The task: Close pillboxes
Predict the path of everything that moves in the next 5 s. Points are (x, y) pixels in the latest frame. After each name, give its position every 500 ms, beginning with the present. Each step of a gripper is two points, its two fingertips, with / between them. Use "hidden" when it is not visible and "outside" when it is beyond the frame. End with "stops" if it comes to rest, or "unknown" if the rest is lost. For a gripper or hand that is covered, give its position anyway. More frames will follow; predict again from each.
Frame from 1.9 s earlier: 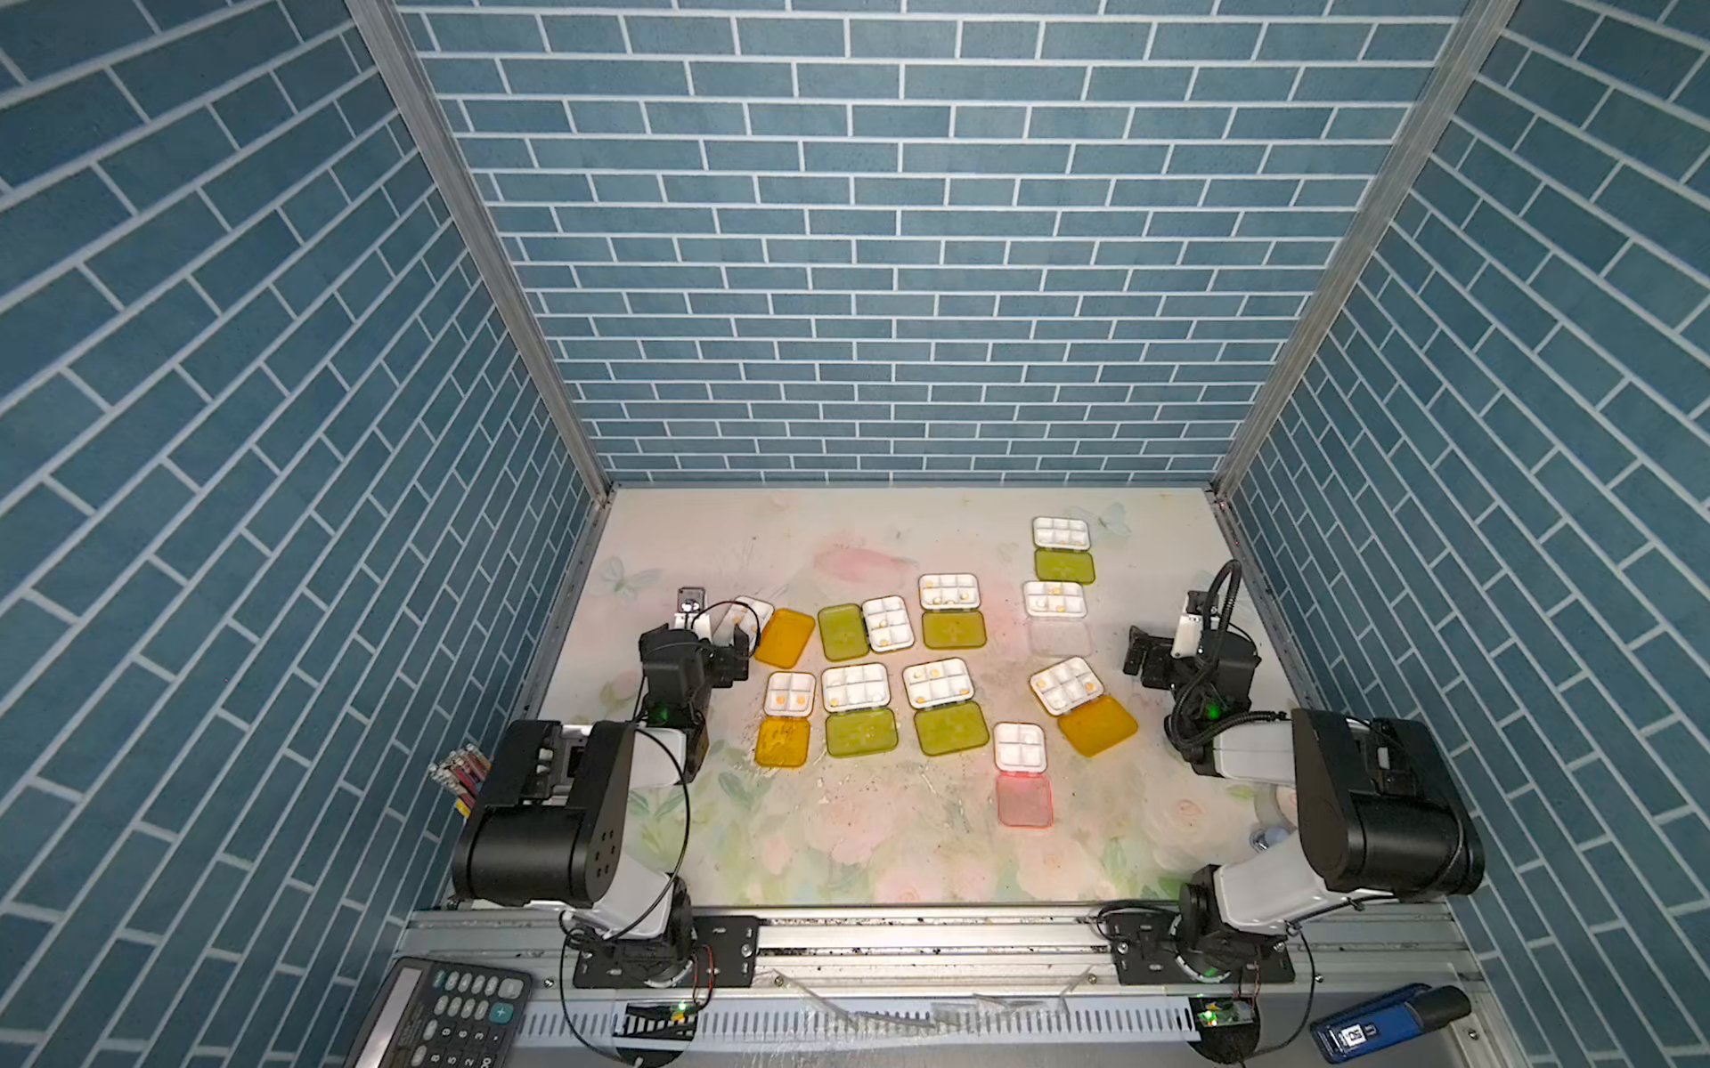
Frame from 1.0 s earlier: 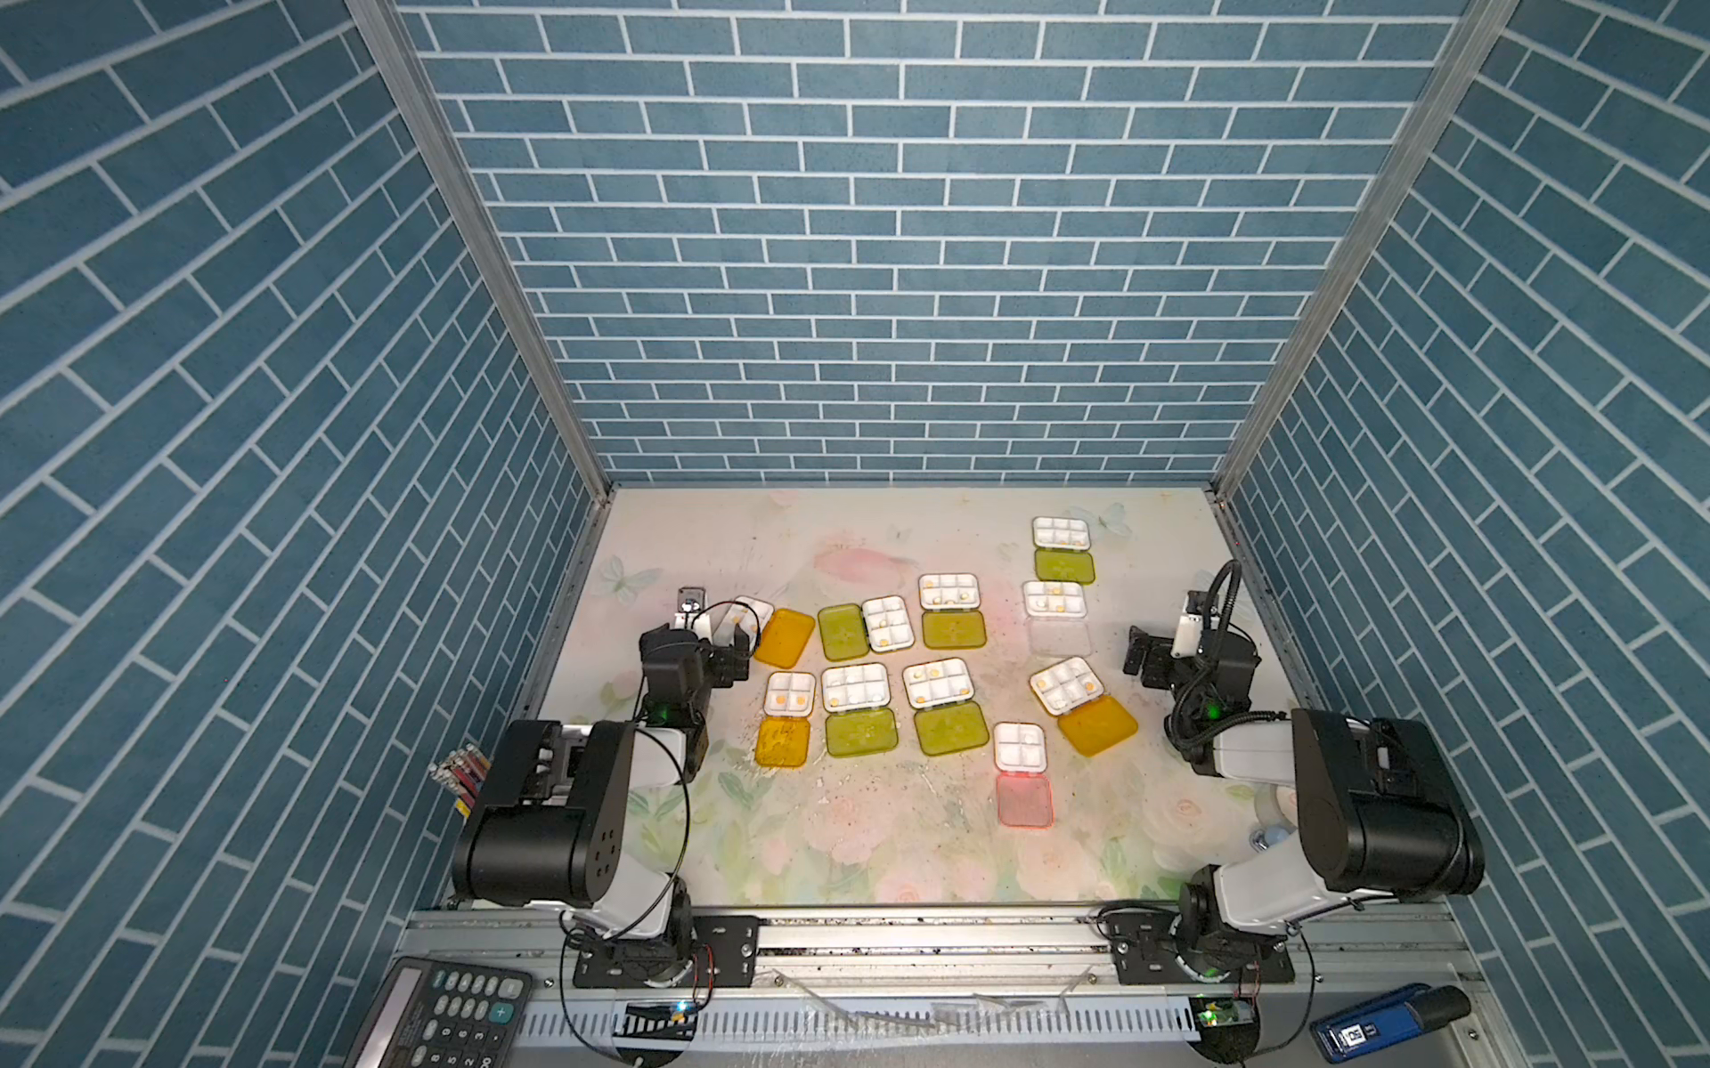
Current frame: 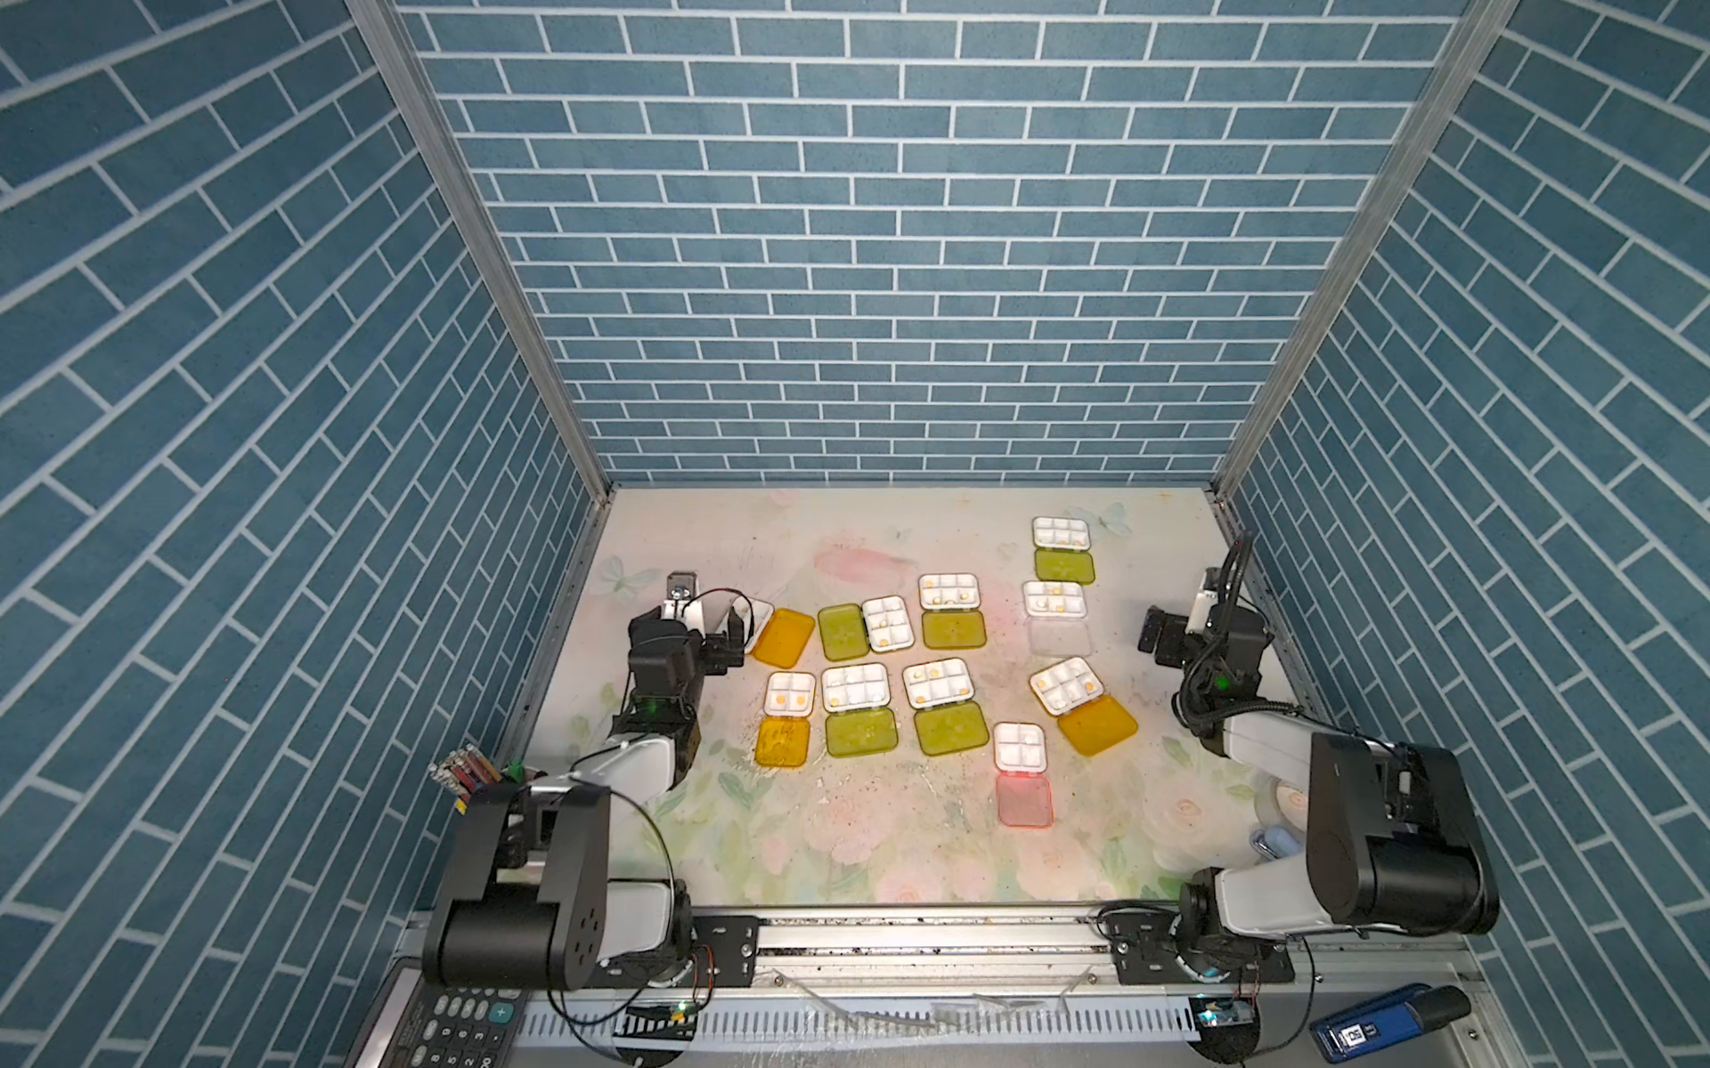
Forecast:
robot's left gripper: (665, 611)/(733, 613) (627, 513)/(695, 488) (710, 549)/(746, 516) (794, 567)/(830, 538) (804, 611)/(845, 582) (801, 619)/(837, 584) (794, 614)/(828, 577) stops
robot's right gripper: (1153, 613)/(1219, 624) (1191, 548)/(1238, 572) (1142, 596)/(1167, 612) (1064, 618)/(1098, 630) (985, 637)/(1024, 640) (953, 648)/(997, 647) (937, 641)/(983, 634) (923, 653)/(969, 642) (918, 656)/(964, 640) (910, 665)/(956, 648) (912, 695)/(956, 676)

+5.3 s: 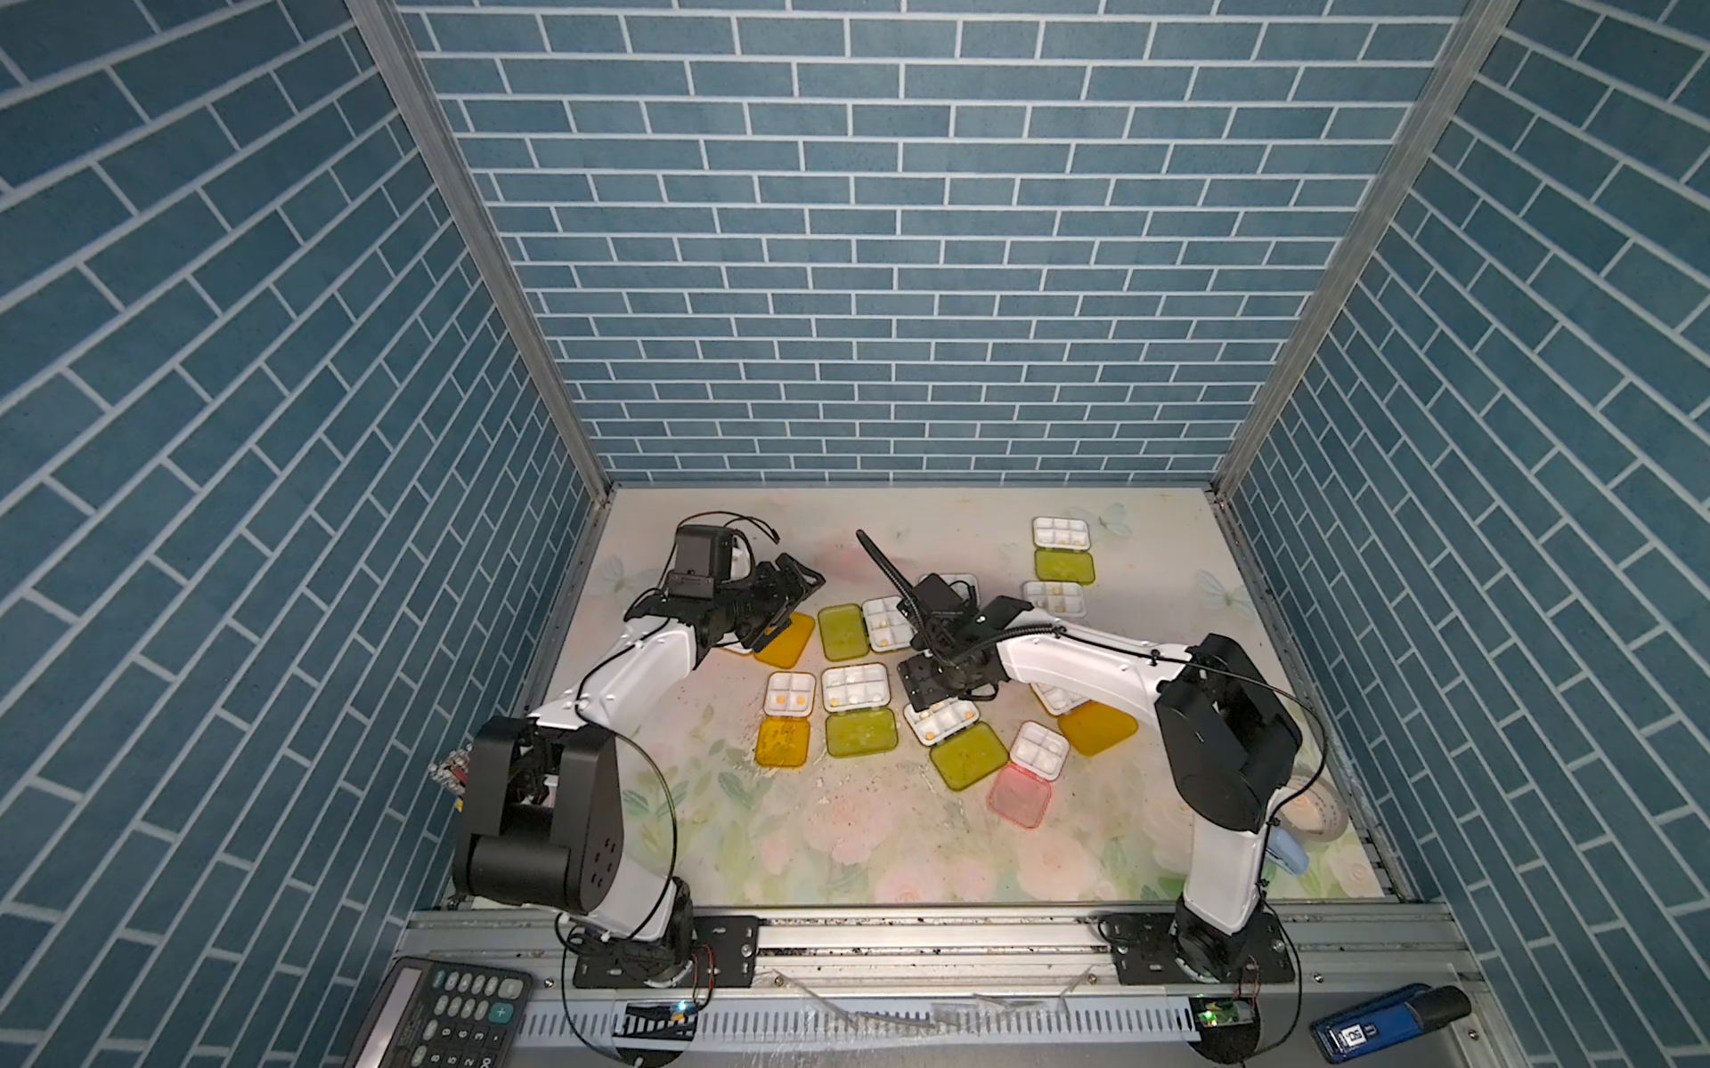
robot's left gripper: (791, 618)/(823, 580) (815, 627)/(851, 594) (822, 629)/(859, 598) (819, 627)/(857, 597) (820, 627)/(857, 597) (820, 628)/(858, 597) (842, 634)/(880, 607) (862, 632)/(902, 608) stops
robot's right gripper: (912, 691)/(957, 672) (966, 731)/(1009, 713) (952, 787)/(980, 772) (950, 817)/(982, 801) (945, 806)/(984, 789) (958, 770)/(998, 756) (965, 727)/(1005, 713) (965, 754)/(1012, 731) (970, 765)/(1017, 740) (970, 763)/(1017, 736) (973, 749)/(1020, 723)

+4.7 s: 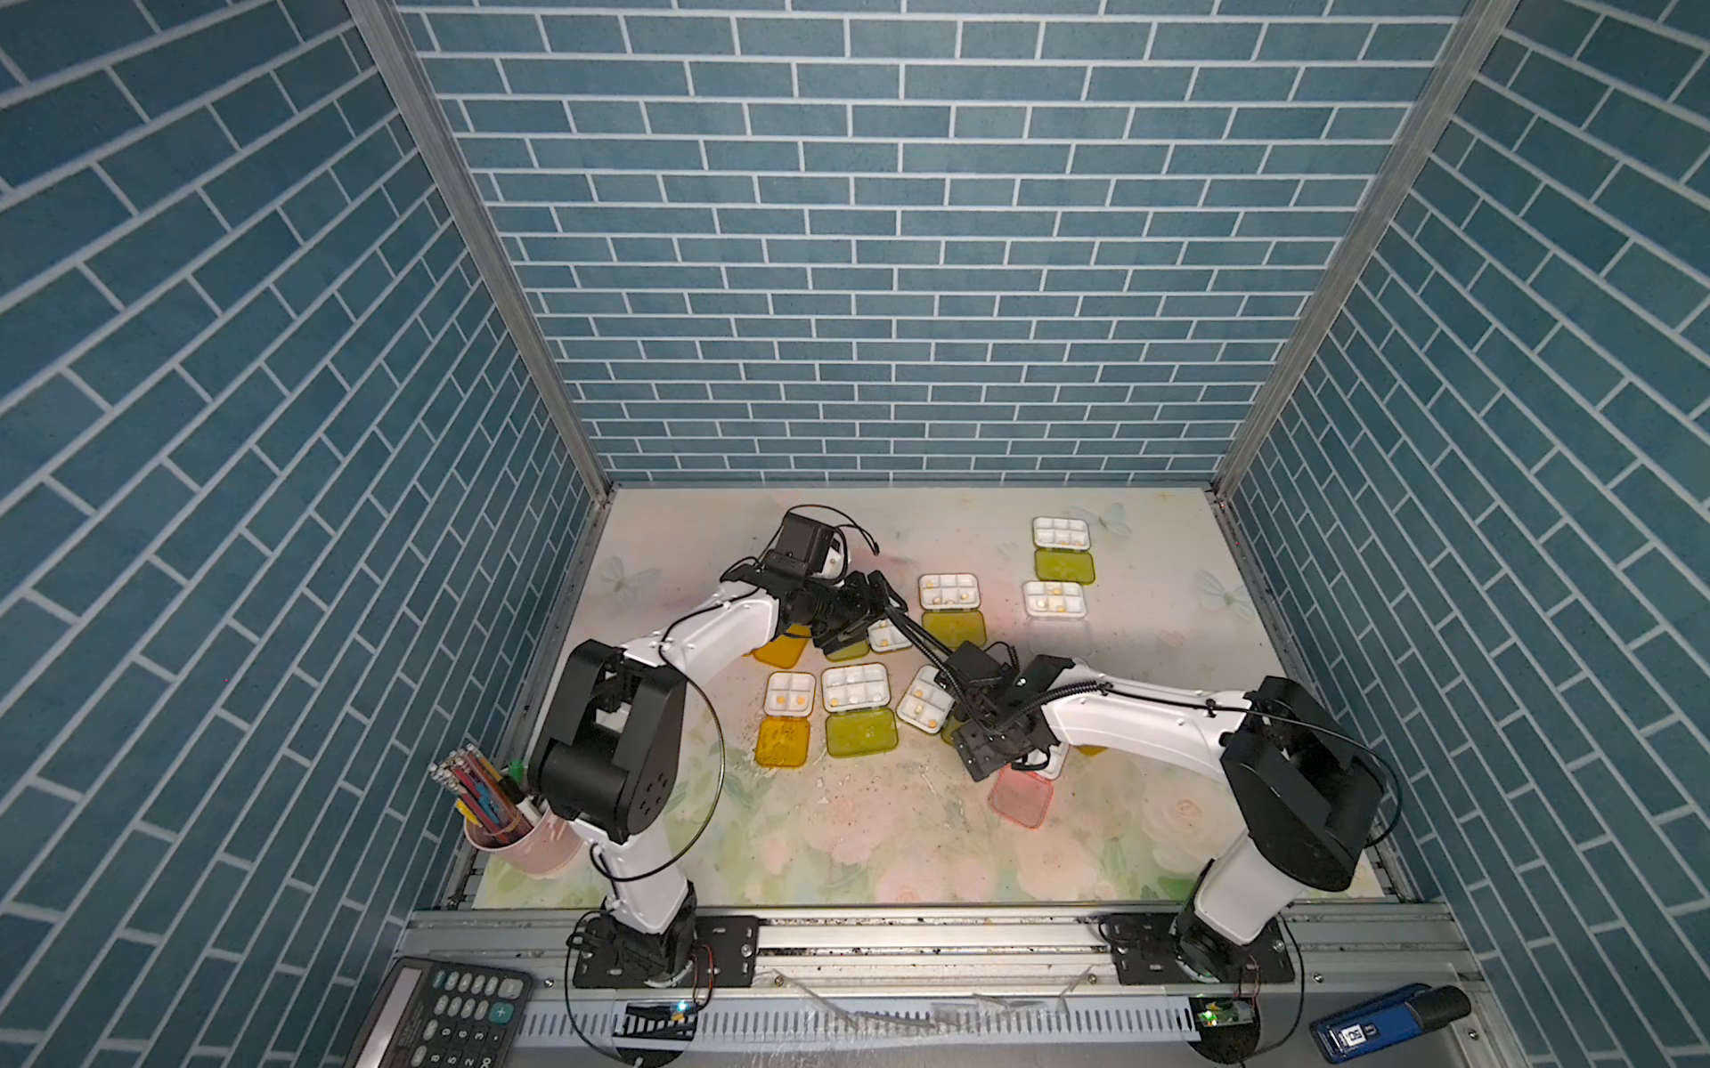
robot's left gripper: (866, 634)/(905, 607) (867, 634)/(907, 608) (868, 633)/(907, 607) (870, 632)/(909, 606) (886, 647)/(926, 624) (894, 669)/(932, 650) (898, 677)/(937, 657) (899, 680)/(938, 661) stops
robot's right gripper: (973, 757)/(1020, 731) (970, 751)/(1017, 725) (970, 762)/(1016, 735) (983, 748)/(1028, 721) (993, 734)/(1035, 714) (986, 719)/(1026, 715) (984, 700)/(1023, 714) (980, 690)/(1018, 707) stops

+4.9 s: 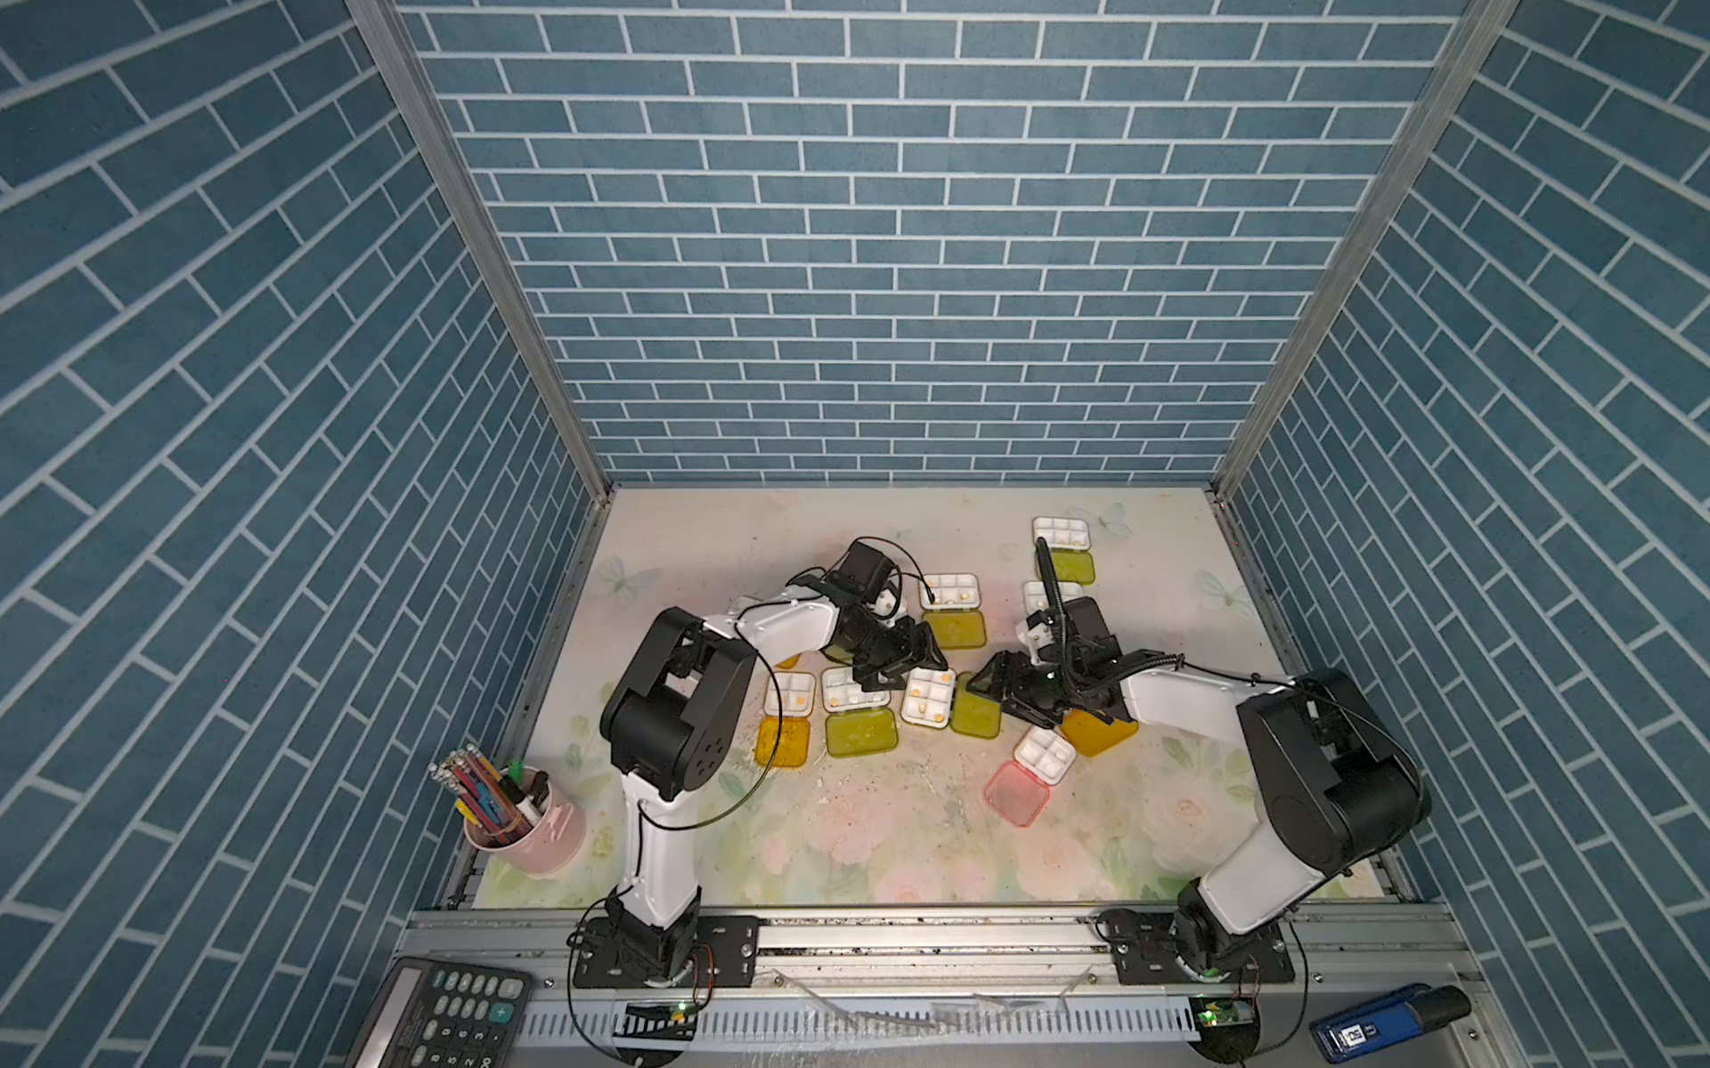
robot's left gripper: (907, 685)/(947, 668) (908, 686)/(948, 669) (908, 687)/(949, 670) (896, 668)/(936, 650) (875, 635)/(912, 613) (870, 632)/(907, 608) (867, 626)/(903, 602) (857, 626)/(893, 601) (855, 626)/(891, 600) (840, 614)/(876, 587) (840, 615)/(875, 588)
robot's right gripper: (970, 686)/(1001, 706) (967, 684)/(996, 705) (965, 674)/(990, 694) (963, 664)/(986, 683) (944, 649)/(967, 667) (921, 651)/(945, 668) (932, 669)/(966, 676) (926, 690)/(963, 689) (928, 694)/(965, 690) (899, 680)/(943, 674) (893, 680)/(941, 673)

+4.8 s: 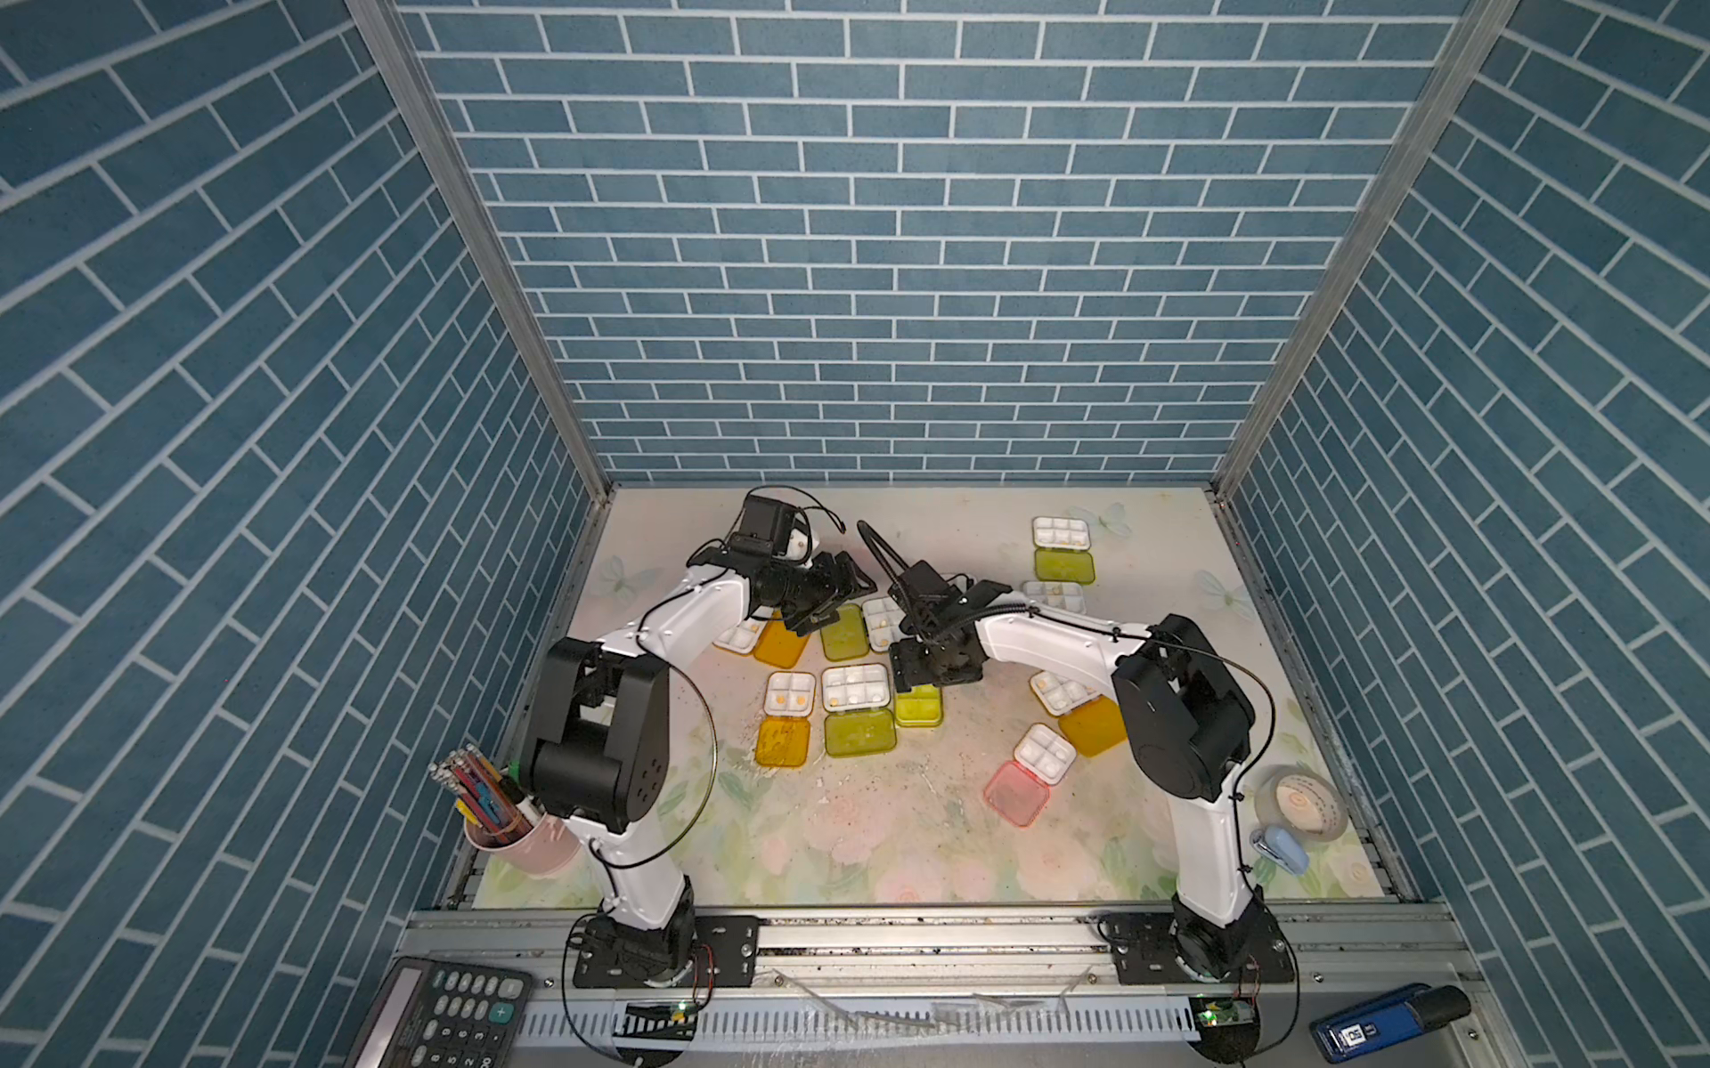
green-lidded six-compartment pillbox: (919, 694) (932, 707) (946, 719) (958, 730) stops
robot's left gripper: (840, 615)/(875, 588) (838, 615)/(873, 587) (838, 616)/(873, 588) (840, 615)/(874, 587) (833, 611)/(867, 582) (817, 621)/(855, 593) (819, 662)/(861, 639) (821, 667)/(863, 646) stops
robot's right gripper: (898, 681)/(946, 674) (893, 683)/(939, 676) (908, 690)/(952, 685) (930, 715)/(977, 713) (933, 717)/(985, 713) (933, 706)/(986, 699) (934, 698)/(987, 688) (937, 702)/(990, 693) (942, 703)/(995, 694) stops

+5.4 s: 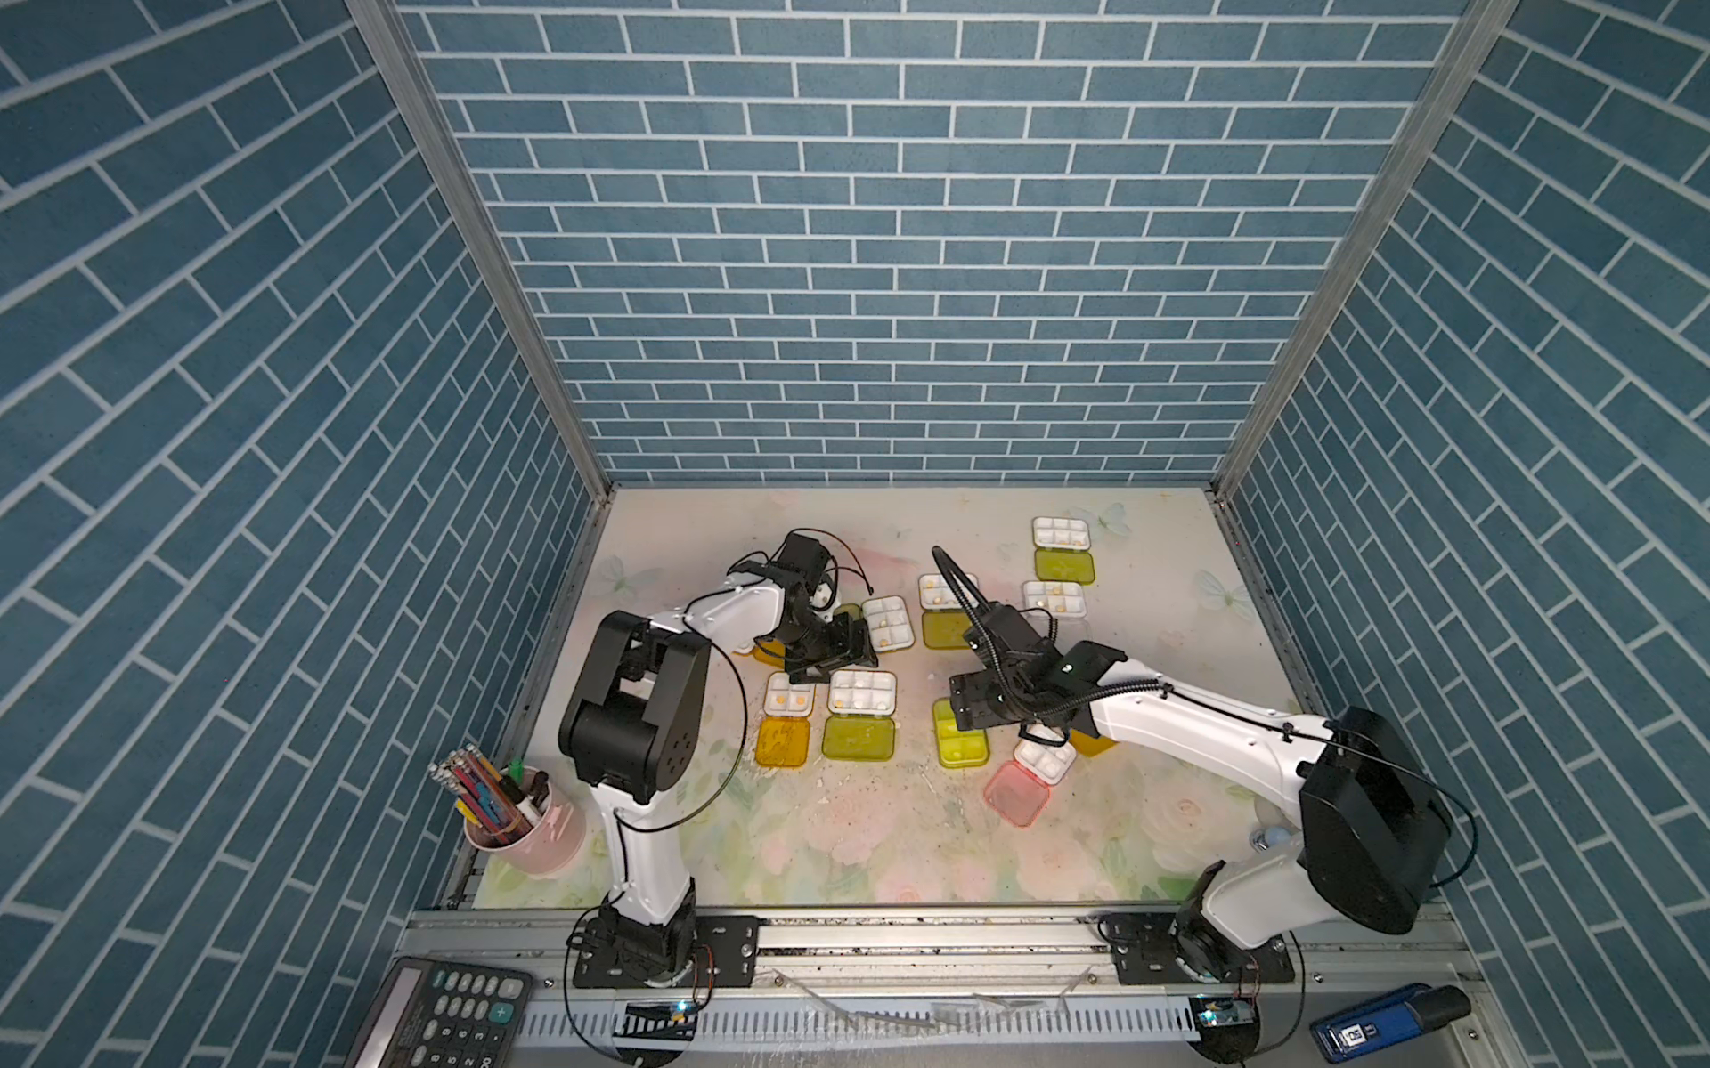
green-lidded six-compartment pillbox: (860, 716) (864, 718) (865, 718) (875, 712) (890, 699) (897, 688) stops
robot's left gripper: (832, 678)/(877, 664) (825, 698)/(873, 685) (827, 745)/(878, 732) (851, 759)/(902, 747) (888, 750)/(938, 738) (918, 731)/(965, 718) (886, 684)/(935, 668) (843, 670)/(890, 652) (844, 675)/(890, 655) (828, 667)/(872, 643) (833, 670)/(876, 645)
robot's right gripper: (953, 703)/(1004, 695) (954, 703)/(1006, 694) (955, 701)/(1007, 691) (958, 697)/(1011, 687) (969, 694)/(1023, 686) (982, 695)/(1036, 689) (977, 682)/(1018, 684) (931, 670)/(971, 677) (910, 661)/(947, 671) (896, 653)/(927, 665) (906, 659)/(941, 670)

